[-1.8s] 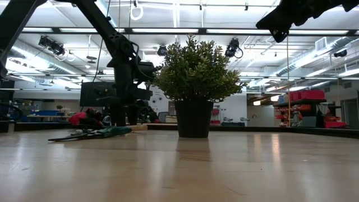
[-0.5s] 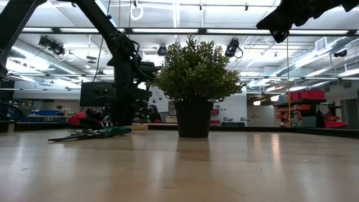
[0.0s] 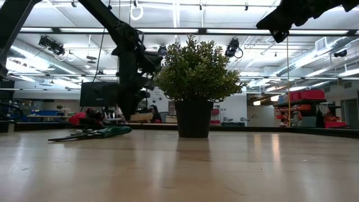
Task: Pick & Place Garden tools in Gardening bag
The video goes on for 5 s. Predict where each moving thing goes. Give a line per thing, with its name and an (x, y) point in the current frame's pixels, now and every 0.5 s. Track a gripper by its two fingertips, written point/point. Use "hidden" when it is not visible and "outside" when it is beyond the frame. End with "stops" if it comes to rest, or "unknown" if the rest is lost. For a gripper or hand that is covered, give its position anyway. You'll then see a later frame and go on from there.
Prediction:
hand rake with wooden handle: (130, 118) (146, 94) (160, 71) (174, 47) (175, 32) (185, 9) (197, 0) (208, 0) (211, 0) stops
robot's left gripper: (131, 119)/(128, 119) (148, 95)/(146, 95) (169, 66)/(168, 65) (176, 48)/(176, 46) (177, 35)/(177, 32) outside outside outside outside outside outside
robot's right gripper: (259, 26)/(259, 26) (259, 25)/(259, 25) (255, 22)/(255, 22) (256, 21)/(256, 21) (254, 18)/(254, 18) (249, 0)/(249, 0) outside outside outside outside outside

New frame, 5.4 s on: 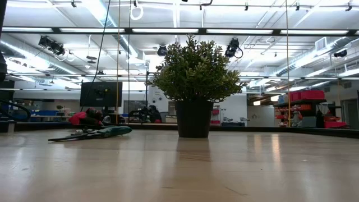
hand rake with wooden handle: (212, 0) (212, 0) (213, 0) (217, 0) (232, 0) (250, 0) (261, 0) (273, 0) hidden hidden hidden

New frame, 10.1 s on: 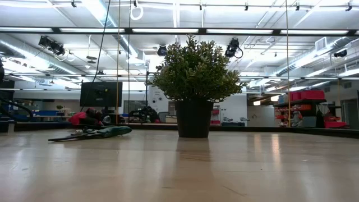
robot's left gripper: outside outside outside (94, 16)/(92, 14) (83, 30)/(78, 25) (90, 40)/(78, 35) (73, 85)/(55, 85) (73, 103)/(56, 108) (74, 107)/(57, 114) (76, 112)/(60, 121) (78, 125)/(62, 136)

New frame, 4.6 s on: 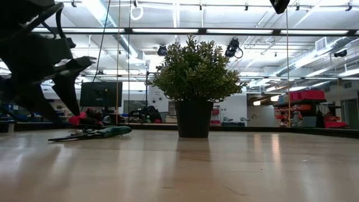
green-handled pruning shears: (94, 134) (94, 134) (94, 134) (94, 134) (94, 134) (94, 134) (94, 134) (94, 134) (87, 134) (74, 131) (67, 122)
robot's left gripper: (77, 114)/(61, 123) (80, 123)/(65, 134) (84, 120)/(70, 132) (85, 120)/(74, 129) (84, 122)/(77, 127) (84, 122)/(77, 127) (80, 125)/(78, 126) (78, 117)/(76, 119) (77, 100)/(76, 101) (85, 71)/(83, 71) (97, 34)/(96, 34)

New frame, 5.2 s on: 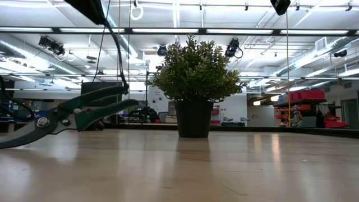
green-handled pruning shears: (67, 117) (66, 104) (95, 85) (144, 55) (134, 29) (164, 14) (176, 0) (158, 0) (181, 0) (169, 1) (179, 2)
robot's left gripper: (101, 23)/(100, 23) outside outside outside outside outside outside outside outside outside outside

